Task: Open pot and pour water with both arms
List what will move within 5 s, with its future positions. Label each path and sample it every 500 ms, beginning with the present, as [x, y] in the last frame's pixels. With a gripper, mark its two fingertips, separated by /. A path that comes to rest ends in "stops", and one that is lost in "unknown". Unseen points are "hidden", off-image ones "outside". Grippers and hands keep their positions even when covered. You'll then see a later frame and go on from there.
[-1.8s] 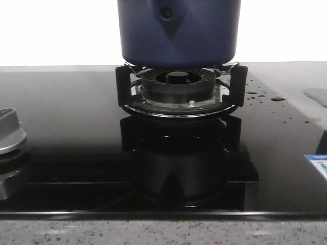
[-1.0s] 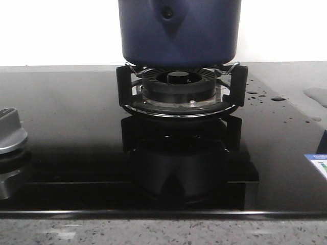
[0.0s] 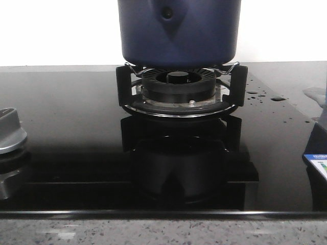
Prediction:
light blue cup: [326, 97] [326, 96] [326, 91] [324, 56] [322, 21] hidden hidden hidden hidden hidden hidden
right gripper: outside outside [325, 47]/[326, 43] [318, 25]/[322, 21] [311, 3]/[317, 0] outside outside outside outside outside outside

